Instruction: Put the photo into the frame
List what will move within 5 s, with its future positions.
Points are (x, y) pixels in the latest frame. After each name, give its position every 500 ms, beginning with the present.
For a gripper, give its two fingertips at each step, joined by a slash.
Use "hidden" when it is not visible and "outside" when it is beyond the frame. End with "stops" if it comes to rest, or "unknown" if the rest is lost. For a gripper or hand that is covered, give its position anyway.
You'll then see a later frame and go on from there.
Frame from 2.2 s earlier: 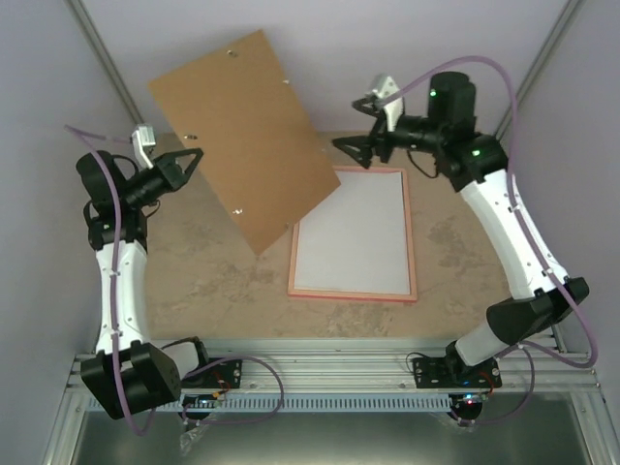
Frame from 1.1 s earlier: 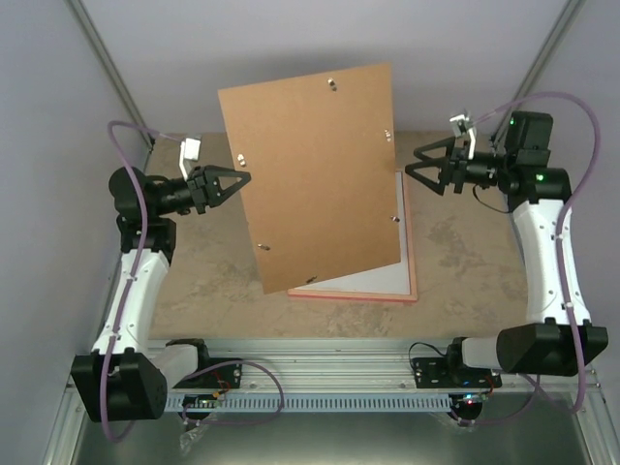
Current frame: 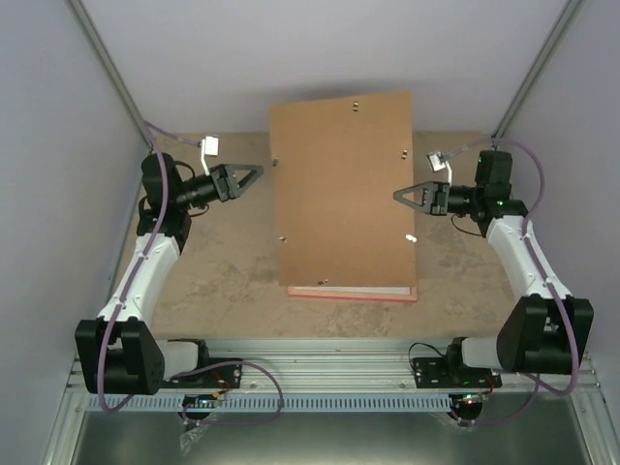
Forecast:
brown backing board: (345, 192) (361, 206) (363, 217) (359, 223) (355, 227) (352, 228) stops
robot's left gripper: (256, 168)/(263, 169) (255, 176)/(265, 174) (259, 182)/(269, 180) (263, 185)/(272, 182) (266, 192)/(275, 188) (269, 195)/(279, 191) (251, 192)/(268, 189) (254, 203)/(268, 203) (262, 215)/(275, 214) (270, 224)/(279, 224) (277, 231)/(285, 231)
robot's right gripper: (396, 195)/(396, 195) (407, 203)/(407, 203) (406, 212)/(406, 213) (403, 219)/(403, 220) (396, 220)/(396, 221) (391, 221)/(392, 224) (402, 208)/(413, 212) (414, 218)/(420, 218) (409, 229)/(414, 230) stops

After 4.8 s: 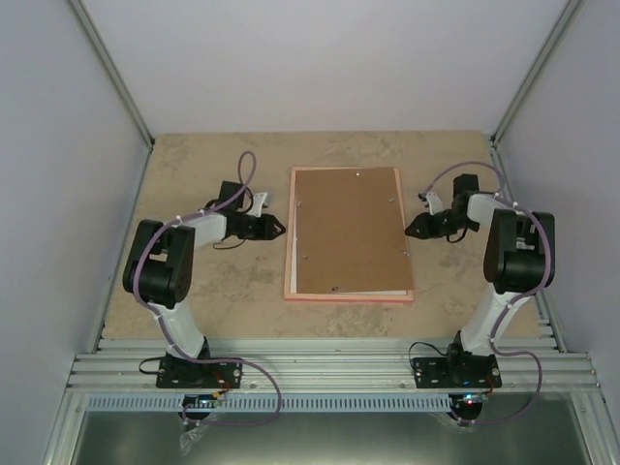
brown backing board: (350, 230) (350, 230) (348, 230) (343, 235) (335, 240) (326, 243) (320, 244) stops
pink wooden picture frame: (347, 232) (347, 232) (346, 232) (343, 235) (335, 240) (326, 243) (320, 244) stops
robot's left gripper: (276, 230)/(284, 230) (279, 235)/(284, 235) (284, 236)/(286, 236) (285, 237)/(286, 237) (275, 255)/(277, 255) (268, 225)/(269, 225) (263, 209)/(271, 210) (228, 168)/(258, 180) (241, 228)/(259, 252) (266, 270)/(269, 280) (267, 257)/(271, 265)
robot's right gripper: (406, 232)/(412, 232) (406, 233)/(410, 233) (404, 234)/(409, 233) (396, 236)/(403, 233) (386, 235)/(392, 233) (378, 249)/(386, 245) (372, 264)/(382, 258) (399, 211)/(419, 185) (352, 250)/(356, 217) (346, 267)/(347, 249) (337, 261)/(338, 249)

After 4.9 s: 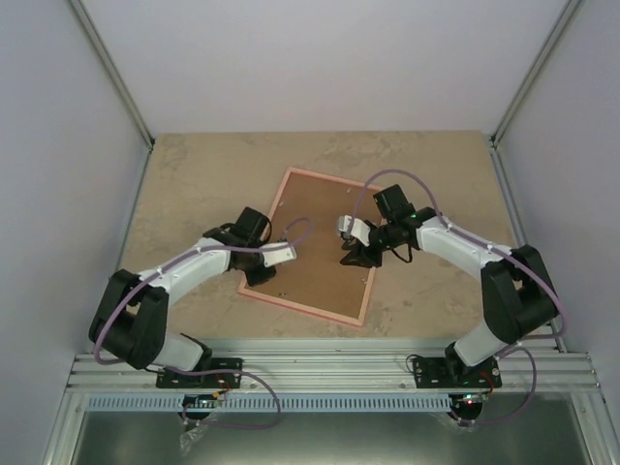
robot's left gripper: (270, 266)/(273, 275) (242, 243)/(250, 249) (241, 243)/(257, 251) (246, 248)/(267, 256) (252, 243)/(271, 251) (246, 242)/(263, 251) (247, 251)/(260, 260) (253, 249)/(265, 257) (257, 244)/(266, 248) (257, 242)/(266, 243) (256, 235)/(267, 235)
robot's right gripper: (341, 262)/(343, 249) (295, 250)/(295, 245) (280, 255)/(281, 252) stops

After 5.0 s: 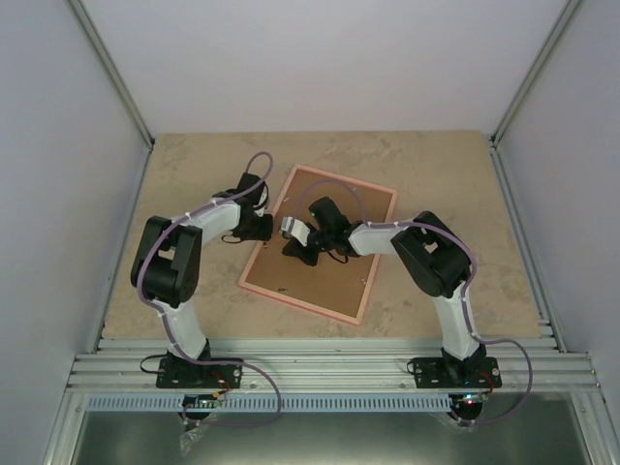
brown backing board: (323, 240) (323, 240) (323, 240) (323, 240) (323, 240) (323, 240) (323, 241) (325, 245) (326, 249) (327, 254) (327, 256)
pink wooden picture frame: (323, 240) (323, 240) (323, 240) (323, 240) (323, 240) (323, 240) (323, 241) (325, 245) (326, 249) (327, 254) (327, 256)
robot's left gripper: (256, 235)/(267, 235) (255, 236)/(267, 236) (254, 238)/(266, 238) (250, 241)/(266, 240) (247, 246)/(266, 245) (242, 222)/(264, 219) (262, 213)/(274, 213) (275, 229)/(280, 230) stops
robot's right gripper: (285, 254)/(285, 252) (285, 254)/(285, 252) (285, 253)/(286, 251) (286, 253)/(286, 251) (286, 252)/(286, 251) (293, 258)/(294, 252) (310, 231)/(313, 222) (311, 214)/(314, 207) (303, 212)/(305, 205) (295, 213)/(297, 206) (294, 213)/(296, 207)

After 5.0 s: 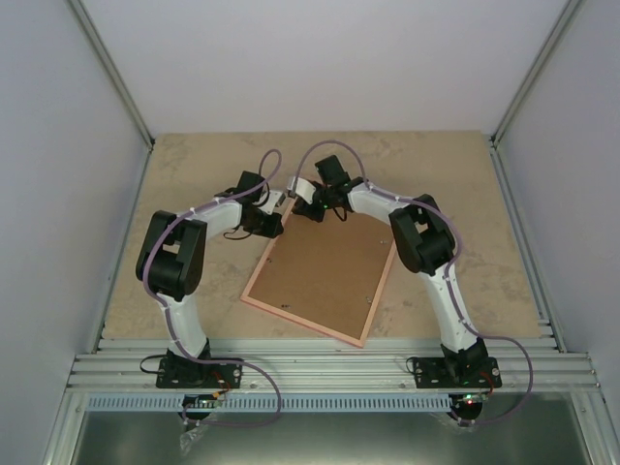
robot's left gripper: (278, 231)/(282, 232) (279, 231)/(283, 232) (280, 231)/(284, 232) (279, 230)/(284, 230) (273, 228)/(277, 229) (280, 215)/(295, 223) (346, 222)/(351, 228) (364, 224)/(365, 227) (373, 232)/(374, 235) (373, 227)/(376, 231) (370, 225)/(372, 232)
robot's right gripper: (294, 213)/(296, 207) (296, 215)/(297, 208) (296, 212)/(297, 208) (296, 209)/(297, 206) (328, 191)/(338, 181) (385, 204)/(396, 202) (380, 214)/(392, 213) (378, 212)/(389, 212) (380, 212)/(387, 213) stops

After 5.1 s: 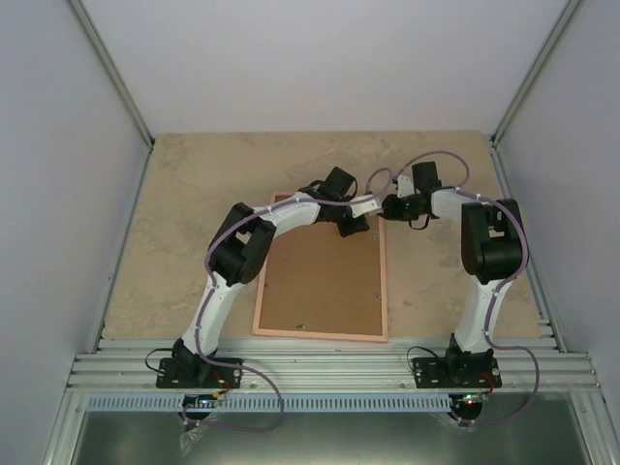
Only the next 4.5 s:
brown backing board: (324, 264) (325, 266) (326, 266) (330, 266) (326, 264) (325, 264) (325, 264) (311, 255) (299, 241) (299, 241)
pink wooden picture frame: (324, 264) (325, 266) (326, 266) (330, 266) (326, 264) (325, 264) (325, 264) (311, 255) (299, 241) (299, 241)
robot's left gripper: (365, 222)/(368, 229) (370, 231)/(370, 239) (376, 232)/(376, 235) (377, 231)/(377, 231) (362, 214)/(362, 215) (345, 209)/(349, 217) (353, 251)/(354, 262) (326, 234)/(329, 243) (344, 242)/(348, 252) (357, 245)/(359, 251)
robot's right gripper: (377, 214)/(383, 214) (377, 214)/(383, 214) (377, 213)/(382, 214) (378, 211)/(383, 212) (367, 203)/(374, 204) (381, 202)/(393, 205) (370, 245)/(382, 244) (355, 225)/(358, 225) (346, 216)/(350, 216) (347, 216)/(351, 216)

